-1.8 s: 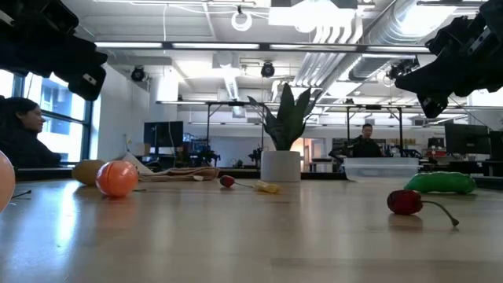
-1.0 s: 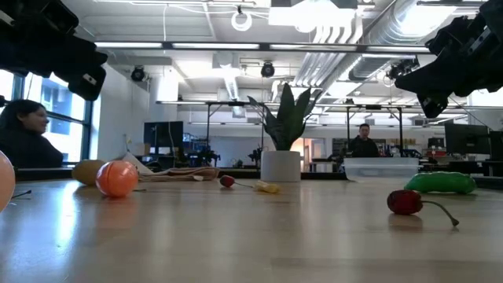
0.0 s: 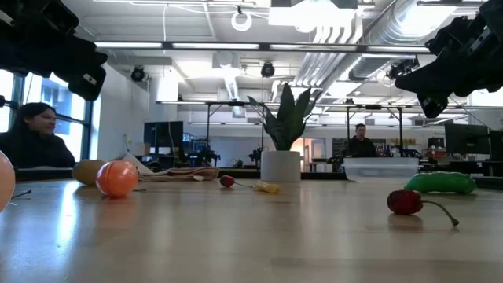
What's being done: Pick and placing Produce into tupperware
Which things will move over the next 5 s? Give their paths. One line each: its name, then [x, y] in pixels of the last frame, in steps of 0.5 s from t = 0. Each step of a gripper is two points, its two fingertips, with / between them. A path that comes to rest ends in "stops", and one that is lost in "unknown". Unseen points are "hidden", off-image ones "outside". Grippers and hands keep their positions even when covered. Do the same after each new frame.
robot's left gripper: [107, 52]/[98, 45] [107, 52]/[98, 45] [107, 52]/[98, 45] [107, 52]/[98, 45] [107, 52]/[98, 45] [107, 52]/[98, 45] [107, 52]/[98, 45] [107, 52]/[98, 45] [113, 56]/[105, 51] [117, 26]/[112, 30] outside
robot's right gripper: [395, 87]/[395, 87] [395, 87]/[395, 87] [395, 87]/[395, 87] [395, 87]/[395, 87] [395, 87]/[395, 87] [395, 87]/[395, 87] [395, 87]/[395, 87] [387, 63]/[387, 63] outside outside outside

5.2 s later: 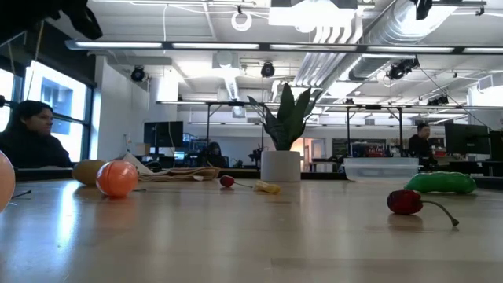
clear plastic container: [381, 169] [381, 169] [381, 169] [381, 169] [381, 169] [381, 169] [383, 170] [374, 169] [355, 169] [335, 170] [314, 171]
robot's left gripper: outside outside outside [183, 61]/[183, 57] [181, 75]/[180, 72] [169, 78]/[167, 75] stops
robot's right gripper: outside [365, 11]/[365, 11] [368, 39]/[368, 39] [379, 99]/[379, 99] [389, 147]/[389, 147] [381, 168]/[381, 168] [375, 171]/[375, 171] [350, 170]/[350, 170] [321, 160]/[321, 160] [301, 178]/[301, 178] [269, 164]/[269, 164]

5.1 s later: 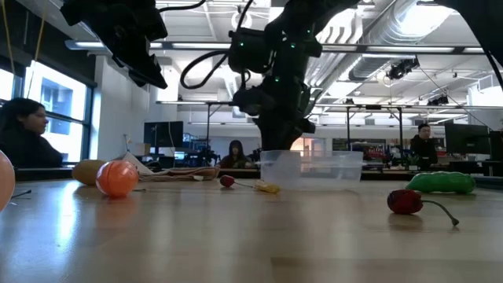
robot's left gripper: [168, 80]/[166, 76] [168, 80]/[166, 76] [168, 80]/[166, 76] [168, 80]/[166, 76] [167, 68]/[163, 64] [149, 38]/[144, 35] [138, 33]/[133, 29] stops
robot's right gripper: [270, 164]/[270, 164] [289, 161]/[289, 161] [323, 123]/[323, 123] [362, 73]/[362, 73] [419, 95]/[419, 95] [398, 90]/[398, 90] [398, 91]/[398, 91] [416, 98]/[415, 100] [426, 108]/[422, 110] [428, 145]/[425, 144] [436, 163]/[432, 163]

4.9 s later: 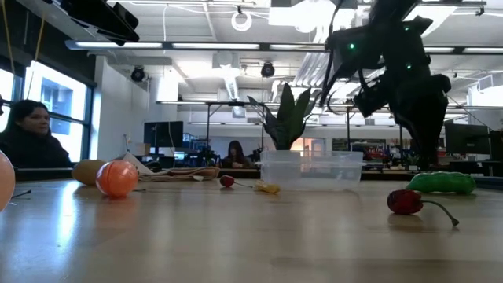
green toy pea pod: [441, 182] [441, 182] [441, 182] [457, 183] [461, 183] [461, 183] [430, 161] [355, 105] [295, 70] [299, 115] [303, 160]
robot's right gripper: [431, 159]/[428, 159] [449, 173]/[445, 171] [444, 174]/[440, 172] [465, 194]/[460, 191] [462, 195]/[457, 192] [459, 194]/[457, 192] [438, 178]/[438, 177] [367, 91]/[369, 96] [284, 84]/[287, 88] [294, 149]/[297, 150] [298, 168]/[301, 169]

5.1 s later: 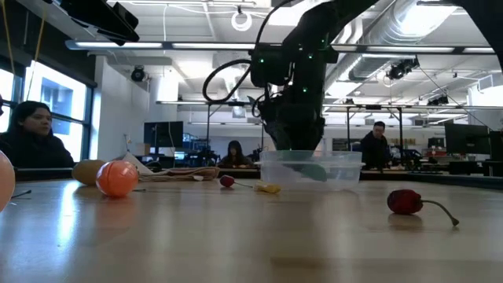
robot's right gripper: [298, 170]/[301, 170] [298, 171]/[301, 172] [294, 169]/[300, 170] [307, 116]/[311, 119] [383, 21]/[396, 33] outside outside outside outside outside outside

